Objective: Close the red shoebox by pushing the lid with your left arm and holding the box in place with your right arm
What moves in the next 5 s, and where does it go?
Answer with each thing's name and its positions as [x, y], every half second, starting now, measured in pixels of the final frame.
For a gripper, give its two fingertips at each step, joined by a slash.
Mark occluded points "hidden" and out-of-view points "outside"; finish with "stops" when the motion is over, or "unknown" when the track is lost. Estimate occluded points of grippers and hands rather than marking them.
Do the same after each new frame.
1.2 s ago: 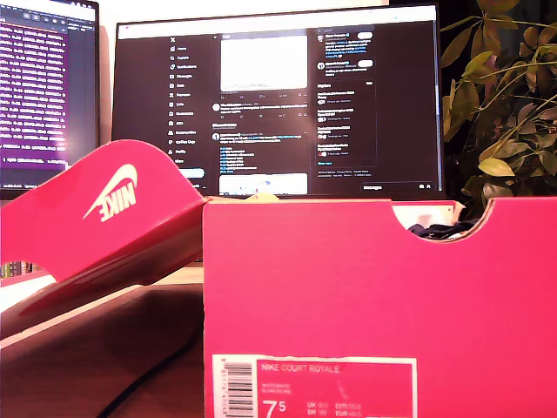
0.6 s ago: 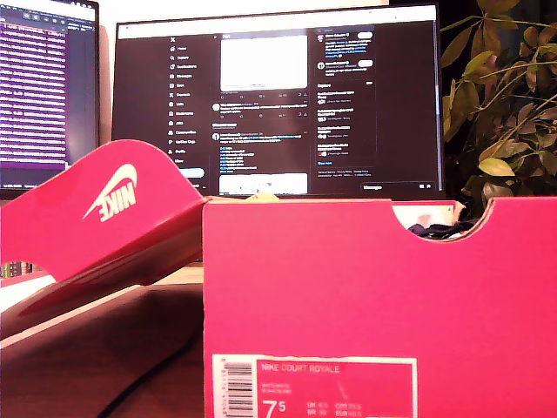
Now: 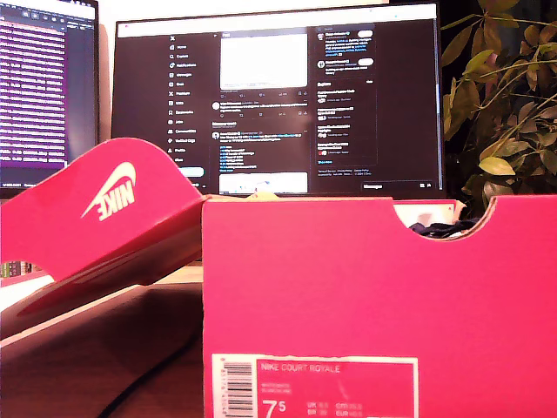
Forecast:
red Nike shoebox: [335, 293] [335, 293] [336, 292] [341, 285] [339, 274] [333, 278] [329, 291] [326, 302] stops
left gripper: outside outside outside outside outside outside outside outside outside [160, 29]/[161, 22] [121, 45]/[120, 36]
right gripper: outside outside outside outside outside outside outside outside outside [468, 195]/[464, 190] [473, 179]/[468, 175]

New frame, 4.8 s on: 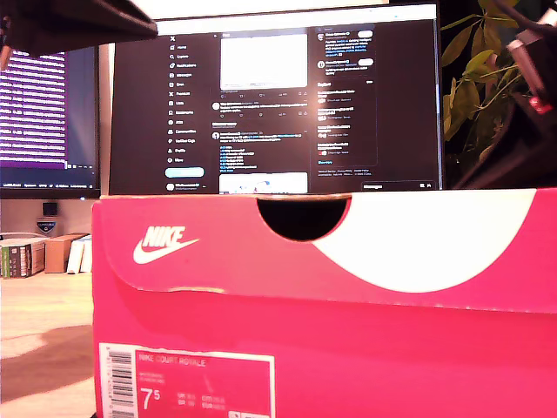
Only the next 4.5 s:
left gripper: [156, 35]/[157, 27] [69, 59]/[66, 50] outside outside outside outside outside outside outside outside
right gripper: [455, 192]/[451, 188] [500, 158]/[494, 154] outside outside outside outside outside outside outside outside

